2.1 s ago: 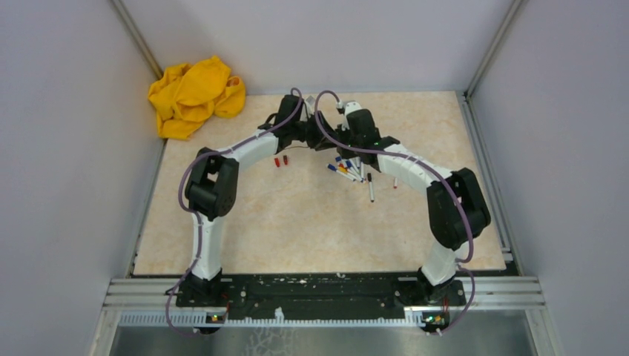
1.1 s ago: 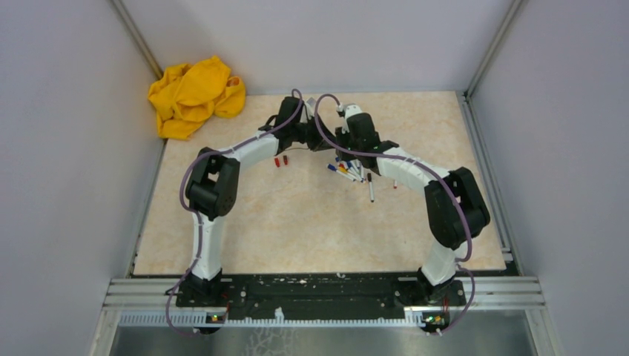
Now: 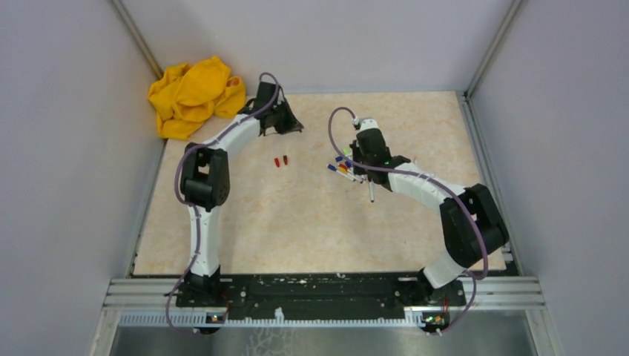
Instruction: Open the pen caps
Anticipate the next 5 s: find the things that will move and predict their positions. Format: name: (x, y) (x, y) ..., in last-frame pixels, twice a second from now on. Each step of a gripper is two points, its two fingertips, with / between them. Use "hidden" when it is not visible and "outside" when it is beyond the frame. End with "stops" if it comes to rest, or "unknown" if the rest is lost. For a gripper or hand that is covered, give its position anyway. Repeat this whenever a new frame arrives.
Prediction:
white pen with black tip: (357, 171) (378, 170) (382, 175) (386, 180) (387, 181) hidden hidden hidden hidden hidden (387, 181)
black pen cap: (301, 130) (293, 154) stops
white pen with black tip: (371, 190) (371, 190) (371, 190) (371, 190) (371, 190) (371, 190) (371, 190) (371, 190) (373, 192) (363, 184) (351, 170)
robot's left gripper: (299, 127)/(299, 127) (293, 153)/(293, 153) (285, 159)/(292, 158) (284, 159)/(296, 156) (286, 150)/(305, 144) (295, 140)/(316, 134) (297, 139)/(318, 133) (298, 141)/(318, 134) (304, 141)/(324, 134) (325, 150)/(339, 141) (341, 157)/(353, 148)
robot's right gripper: (357, 163)/(358, 163) (379, 160)/(380, 160) (384, 166)/(385, 166) (386, 171)/(390, 171) (384, 168)/(393, 168) (372, 177)/(385, 175) (369, 184)/(381, 183) (369, 186)/(373, 186) (373, 188)/(373, 188) (362, 181)/(362, 181) (347, 163)/(347, 163)

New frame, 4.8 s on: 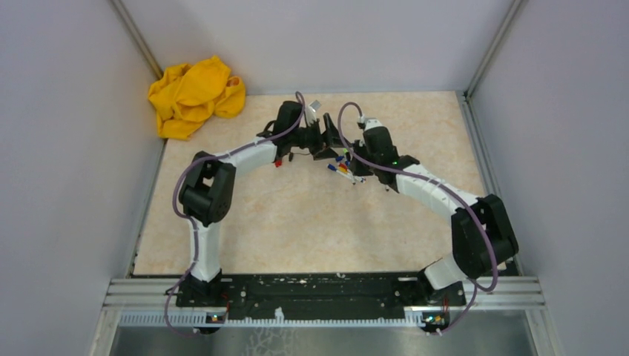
white pen with black tip: (354, 172) (346, 166) (345, 165) (344, 164) (341, 162) (340, 165) (343, 179) (358, 176) (372, 178) (376, 180) (380, 181)
black pen cap: hidden hidden hidden hidden hidden hidden (321, 124) (306, 148) (298, 154) stops
robot's left gripper: (338, 155)/(351, 146) (343, 156)/(352, 148) (345, 154)/(349, 151) (345, 152)/(346, 152) (342, 152)/(343, 151) (340, 150)/(341, 149) (312, 111)/(313, 109) (303, 144)/(305, 143) (295, 155)/(297, 154) (290, 162)/(297, 160) (287, 161)/(299, 157)
robot's right gripper: (351, 166)/(351, 166) (343, 159)/(343, 159) (341, 158)/(342, 158) (340, 157)/(341, 157) (337, 157)/(339, 157) (336, 156)/(337, 156) (338, 183)/(339, 183) (353, 171)/(353, 171) (374, 171)/(375, 171) (378, 177)/(379, 177) (380, 176)/(386, 176)

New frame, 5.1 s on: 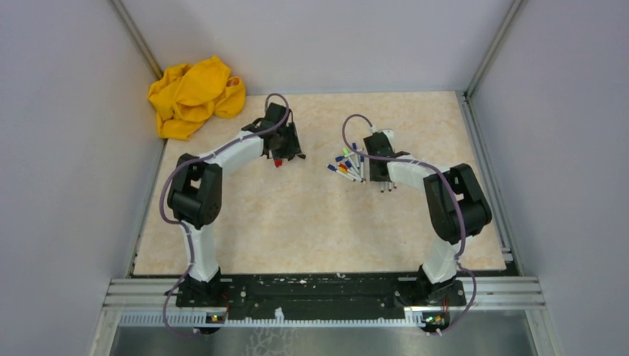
white pen with blue tip: (355, 172) (355, 172) (355, 172) (355, 172) (355, 172) (355, 172) (353, 172) (349, 169) (342, 165) (338, 162) (335, 162)
blue pen cap: (348, 164) (348, 164) (348, 164) hidden hidden hidden hidden (341, 159) (333, 154) (329, 151) (326, 150)
robot's left gripper: (288, 156)/(300, 153) (293, 153)/(306, 148) (296, 152)/(312, 146) (299, 150)/(315, 144) (299, 150)/(315, 143) (300, 150)/(315, 143) (301, 151)/(316, 145) (313, 151)/(325, 143) (325, 153)/(334, 145) (327, 154)/(336, 146) (331, 150)/(334, 147)
robot's right gripper: (379, 176)/(387, 175) (371, 161)/(379, 161) (359, 162)/(367, 159) (356, 165)/(363, 162) (352, 171)/(358, 169) (353, 172)/(355, 171) (353, 172)/(354, 172) (348, 168)/(349, 168) (340, 165)/(341, 165) (334, 161)/(335, 161) (331, 162)/(331, 161)

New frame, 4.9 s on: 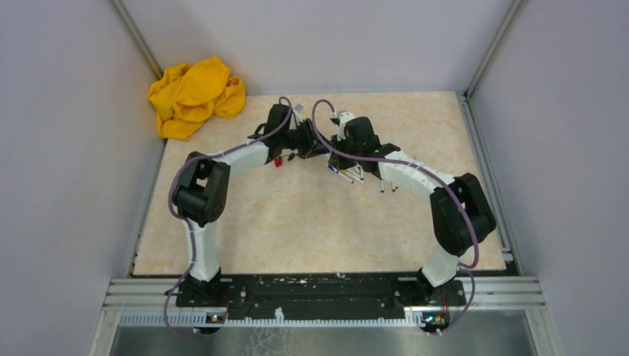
white pen with blue tip: (335, 162) (334, 163) (341, 187) (353, 181) (367, 176) (374, 179) (379, 180) (384, 182) (387, 182) stops
blue pen cap: (326, 150) hidden (302, 118) (299, 137) (296, 159) stops
robot's left gripper: (330, 150)/(334, 146) (331, 150)/(332, 149) (314, 124)/(315, 122) (300, 147)/(302, 146) (292, 160)/(295, 159) (290, 161)/(295, 158) (288, 160)/(294, 157) (289, 155)/(295, 153) (289, 156)/(301, 150) (288, 148)/(299, 141) (286, 140)/(296, 132)
robot's right gripper: (330, 161)/(331, 161) (330, 163)/(331, 162) (339, 184)/(340, 183) (350, 166)/(351, 166) (372, 168)/(373, 168) (375, 174)/(376, 174) (378, 179)/(380, 179) (378, 179)/(385, 179) (372, 160)/(384, 158) (353, 152)/(366, 145) (343, 154)/(353, 145)

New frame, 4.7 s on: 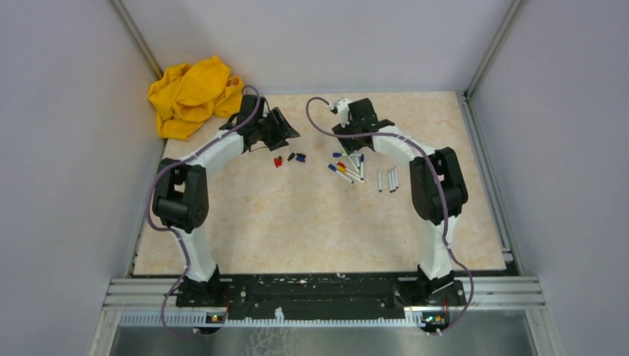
robot's left gripper: (288, 142)/(298, 135) (286, 140)/(296, 132) (287, 139)/(296, 131) (287, 141)/(296, 132) (288, 141)/(297, 132) (289, 143)/(298, 134) (292, 143)/(301, 135) (297, 144)/(305, 135) (312, 146)/(321, 136) (323, 149)/(331, 139) (329, 152)/(337, 143)
robot's right gripper: (346, 148)/(357, 140) (343, 157)/(353, 149) (343, 160)/(349, 155) (345, 158)/(347, 156) (345, 161)/(348, 158) (346, 162)/(348, 159) (348, 159)/(350, 157) (348, 157)/(348, 156) (338, 158)/(339, 157) (338, 158)/(339, 157) (336, 153)/(337, 152)

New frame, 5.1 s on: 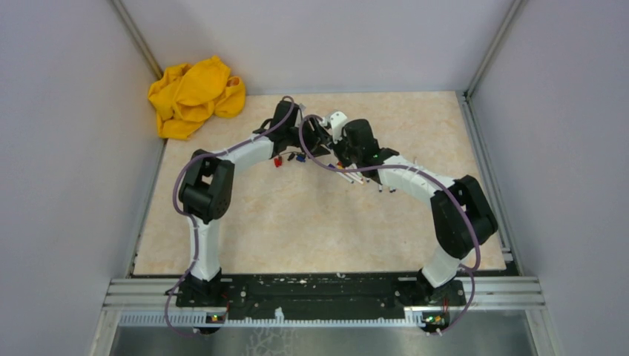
white pen with blue tip: (338, 155) (339, 155) (340, 155) (343, 154) (345, 153) (347, 156) (356, 167) hidden (384, 178) stops
blue pen cap: (328, 145) hidden hidden hidden hidden hidden (304, 119) (295, 148) (290, 163) stops
robot's left gripper: (330, 152)/(338, 143) (333, 148)/(336, 146) (336, 146)/(338, 144) (341, 139)/(343, 138) (342, 141)/(344, 140) (340, 133)/(342, 131) (302, 114)/(304, 112) (293, 156)/(296, 155) (287, 163)/(290, 162) stops
robot's right gripper: (336, 153)/(337, 152) (337, 155)/(338, 154) (338, 154)/(341, 152) (337, 152)/(344, 147) (342, 148)/(343, 148) (343, 145)/(344, 144) (356, 162)/(356, 162) (376, 158)/(377, 158) (385, 166)/(386, 166) (386, 172)/(387, 172) (386, 174)/(390, 174)

